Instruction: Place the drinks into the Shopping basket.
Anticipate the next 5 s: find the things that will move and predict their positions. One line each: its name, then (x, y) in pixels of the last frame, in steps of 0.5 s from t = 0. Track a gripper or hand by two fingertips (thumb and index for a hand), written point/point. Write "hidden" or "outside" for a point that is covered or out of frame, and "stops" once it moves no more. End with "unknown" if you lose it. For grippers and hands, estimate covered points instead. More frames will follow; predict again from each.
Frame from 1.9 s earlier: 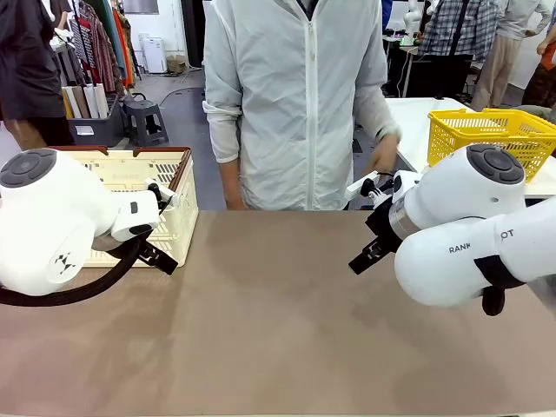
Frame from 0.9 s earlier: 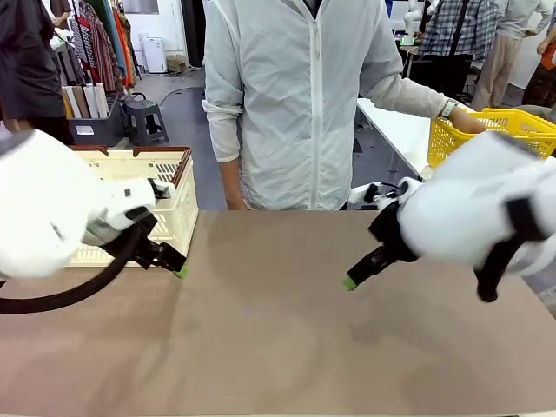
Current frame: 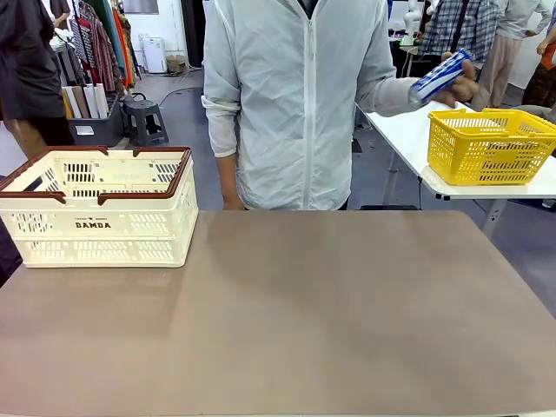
blue Pocari Sweat can: (441, 76) (405, 199) (374, 297) (369, 297) (364, 297) stops
hand on the left: (244, 217)/(237, 228) (239, 212)/(233, 221) (235, 208)/(230, 215) (239, 208)/(234, 215) (239, 209)/(234, 217) (228, 214)/(222, 223) (216, 219)/(210, 229) (214, 221)/(208, 231) (215, 222)/(208, 233) (235, 219)/(228, 229) (265, 218)/(258, 228)
hand on the right: (446, 56)/(466, 66) (397, 183)/(414, 205) (356, 286)/(372, 318) (343, 290)/(370, 323) (332, 287)/(364, 319) (330, 253)/(350, 275) (327, 220)/(335, 231) (340, 204)/(345, 214) (356, 193)/(362, 204) (473, 122)/(491, 123) outside
robot's right gripper: outside outside outside outside outside (549, 236)/(539, 202) (472, 233)/(449, 216) (411, 250)/(376, 253) (398, 266)/(362, 273) (384, 258)/(372, 282) (374, 277)/(400, 307)

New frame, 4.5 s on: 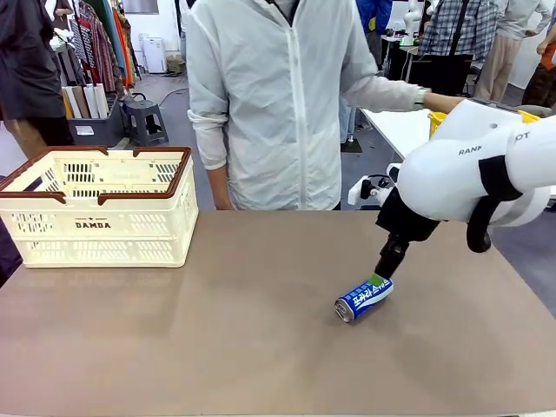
blue Pocari Sweat can: (364, 297) (364, 297) (364, 297) (364, 297) (366, 298) (383, 298) (422, 297) (461, 296) (472, 300) (410, 276) (353, 268)
blue Pocari Sweat can: hidden hidden hidden (496, 86) (401, 132) (322, 166) (301, 164) (281, 162) (269, 167) (246, 211) (223, 257)
hand on the left: (235, 219)/(228, 229) (265, 218)/(258, 228) (274, 216)/(268, 227) (284, 213)/(278, 225) (285, 204)/(280, 215) (284, 193)/(279, 203) (282, 180)/(277, 191) (280, 168)/(275, 179) (277, 168)/(270, 180) (259, 206)/(237, 217) (240, 252)/(210, 265)
hand on the right: (473, 122)/(491, 123) outside outside (493, 78)/(509, 63) (399, 120)/(413, 121) (330, 159)/(342, 172) (333, 180)/(343, 192) (337, 201)/(344, 212) (346, 210)/(352, 220) (344, 211)/(349, 222) outside
robot's right gripper: (384, 258)/(372, 282) (374, 277)/(400, 307) (366, 276)/(398, 305) (345, 289)/(376, 318) (346, 298)/(370, 320) (354, 305)/(367, 318) (364, 303)/(375, 316) (434, 312)/(438, 323) (448, 311)/(447, 318) (405, 288)/(397, 288) (317, 281)/(301, 280)

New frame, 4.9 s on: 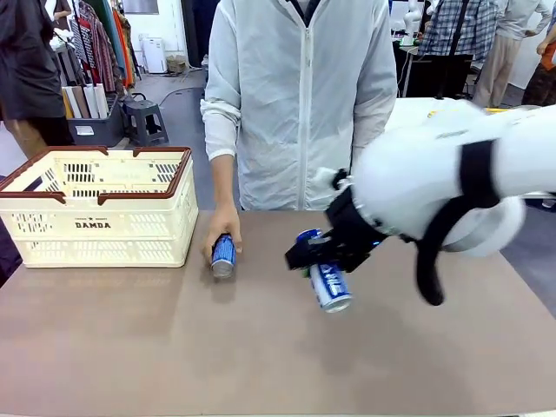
blue Pocari Sweat can: (323, 270) (471, 262) hidden hidden hidden (273, 315) (272, 321) (267, 324) stops
hand on the left: (240, 250)/(210, 262) (241, 262)/(208, 275) (246, 255)/(203, 270) (236, 242)/(206, 255) (225, 228)/(209, 240) (217, 218)/(211, 229) (215, 220)/(209, 231) (221, 219)/(215, 230) (239, 216)/(233, 227) (258, 215)/(251, 226) (264, 215)/(258, 225)
hand on the right: outside (341, 210)/(346, 221) (339, 209)/(344, 220) outside outside outside (326, 211)/(331, 222) (327, 210)/(333, 220) (371, 157)/(382, 162) outside outside
robot's right gripper: (312, 279)/(296, 278) (469, 275)/(452, 270) outside/(541, 275) (440, 284)/(420, 278) (297, 312)/(278, 309) (279, 325)/(261, 325) (281, 331)/(263, 330) (274, 332)/(255, 330) (283, 327)/(246, 325) (284, 323)/(243, 322) (330, 273)/(285, 268)

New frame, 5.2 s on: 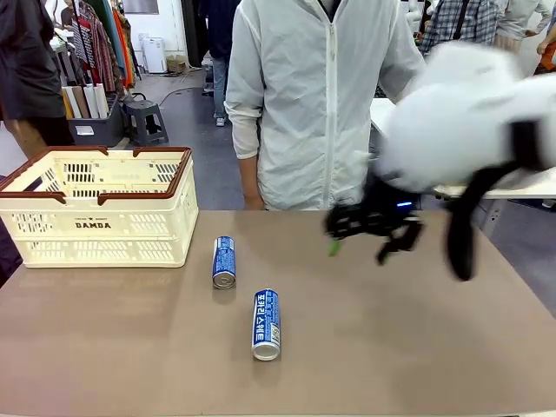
green Chilsung Cider can: hidden (513, 70) (452, 87) (383, 108) (323, 129) (340, 187) (382, 315) stops
hand on the left: (264, 215)/(258, 225) (260, 212)/(254, 223) (266, 207)/(260, 218) (271, 204)/(264, 215) (270, 207)/(263, 217) (249, 207)/(244, 215) (244, 206)/(239, 213) (243, 207)/(238, 214) (246, 210)/(240, 220) (236, 214)/(230, 224) outside
hand on the right: outside (504, 76)/(512, 57) (449, 80)/(457, 89) (381, 93)/(386, 118) (311, 116)/(314, 134) (334, 167)/(333, 194) (365, 308)/(392, 323) (355, 294)/(398, 320) (345, 227)/(357, 240) (331, 217)/(337, 228) (324, 215)/(330, 224)
robot's left gripper: outside outside outside outside (155, 210)/(120, 239) (259, 270)/(215, 275) (255, 275)/(211, 279) (94, 216)/(59, 239) outside (127, 238)/(82, 257) (277, 313)/(229, 311)
robot's right gripper: (381, 262)/(336, 250) (539, 276)/(529, 231) (551, 283)/(554, 235) stops

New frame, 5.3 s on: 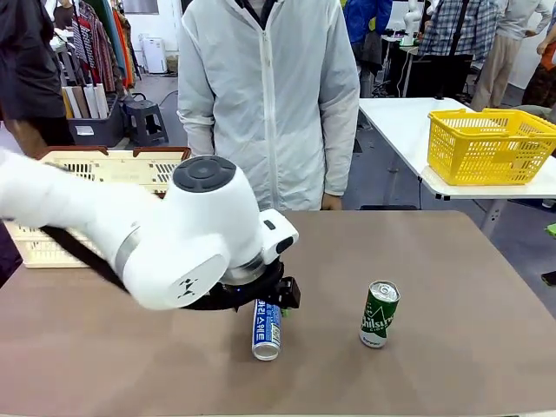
blue Pocari Sweat can: (266, 325) (266, 325) (266, 325) (270, 325) (223, 298) (164, 265) (111, 231) (83, 197) (84, 165) (89, 145) (103, 166)
green Chilsung Cider can: hidden hidden hidden hidden hidden hidden hidden hidden hidden (516, 124) (514, 62)
hand on the left: outside (213, 219)/(207, 229) (216, 220)/(210, 230) (227, 219)/(221, 230) (240, 219)/(234, 229) (254, 218)/(248, 229) (265, 218)/(259, 228) (265, 218)/(259, 228) (265, 217)/(259, 228) stops
hand on the right: (321, 212)/(328, 222) (321, 214)/(327, 224) (325, 209)/(331, 216) (334, 206)/(338, 211) (386, 179)/(393, 183) (449, 147)/(460, 148) (501, 125)/(516, 124) (511, 143)/(528, 139) (510, 137)/(525, 131) (511, 116)/(524, 109) (507, 55)/(519, 46)
robot's left gripper: (284, 311)/(239, 304) (293, 310)/(250, 307) (287, 330)/(246, 327) (287, 329)/(260, 328) (278, 315)/(257, 313) (215, 256)/(191, 254) (160, 246)/(135, 246) (110, 197)/(86, 200) (107, 148)/(91, 151) (111, 150)/(94, 153) (126, 180)/(110, 182)

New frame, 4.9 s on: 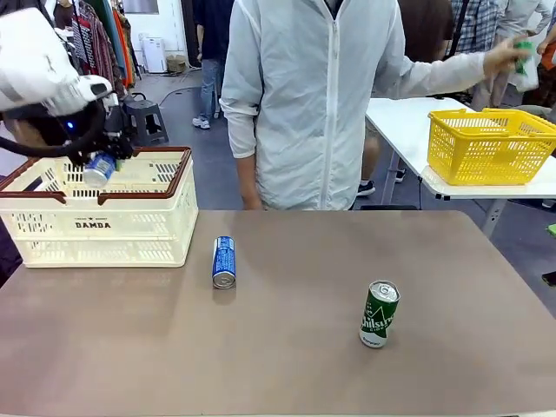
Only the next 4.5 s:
blue Pocari Sweat can: (103, 166) hidden hidden hidden (146, 225) hidden hidden hidden hidden hidden
green Chilsung Cider can: (525, 66) (470, 44) (398, 43) (332, 69) (319, 81) (316, 78) stops
hand on the right: (519, 57)/(530, 50) (461, 44)/(476, 30) (389, 42)/(397, 32) (324, 60)/(318, 66) (313, 76)/(304, 84) (323, 73)/(303, 81) (327, 73)/(304, 80) stops
robot's left gripper: (122, 173)/(107, 175) (133, 204)/(119, 206) (133, 213)/(119, 215) (138, 207)/(110, 210) (131, 186)/(100, 191) (71, 117)/(55, 141) outside/(10, 228) outside/(16, 240) outside/(14, 237) outside/(15, 236)

